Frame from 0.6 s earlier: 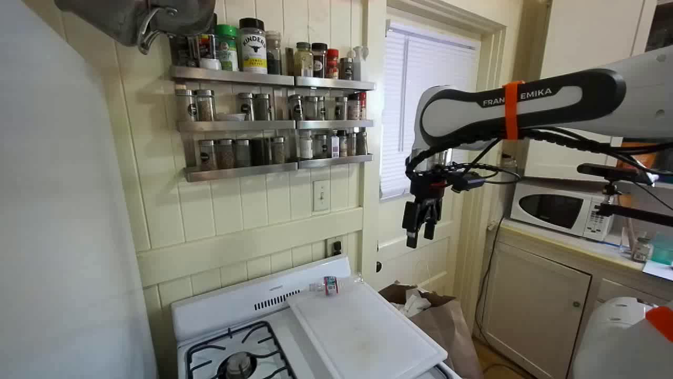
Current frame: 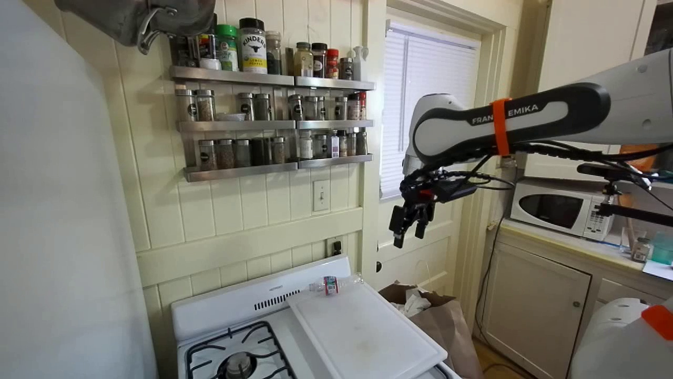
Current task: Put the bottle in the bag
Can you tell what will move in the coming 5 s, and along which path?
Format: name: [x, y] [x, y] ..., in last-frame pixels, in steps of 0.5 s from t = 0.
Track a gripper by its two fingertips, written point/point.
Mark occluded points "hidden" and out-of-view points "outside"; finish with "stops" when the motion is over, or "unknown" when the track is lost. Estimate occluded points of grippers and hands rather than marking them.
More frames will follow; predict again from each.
clear plastic bottle: [335, 284] [335, 284] [335, 284] [335, 284] [335, 284] [335, 284] [335, 284] [335, 284] [335, 284] [334, 280] [345, 268]
gripper: [419, 238]/[400, 247] [391, 259]/[371, 270] [385, 267]/[367, 278] [382, 270]/[366, 282] [362, 273]/[351, 288] [354, 275]/[344, 291] [351, 268]/[343, 286] [345, 272]/[339, 291] [343, 275]/[338, 295] [344, 281]/[342, 291] [345, 276]/[345, 277]

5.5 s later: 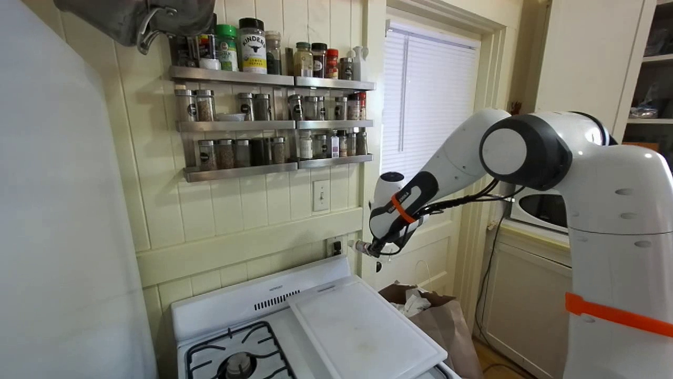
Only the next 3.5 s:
clear plastic bottle: [367, 248] [389, 264] [393, 276] [397, 287] [401, 299] [406, 311] stops
gripper: [377, 256]/[377, 257] [395, 270]/[394, 271] [398, 285]/[397, 286] [397, 290]/[396, 291] [401, 288]/[393, 294] [402, 278]/[389, 289] [401, 264]/[387, 273] [401, 252]/[386, 260]

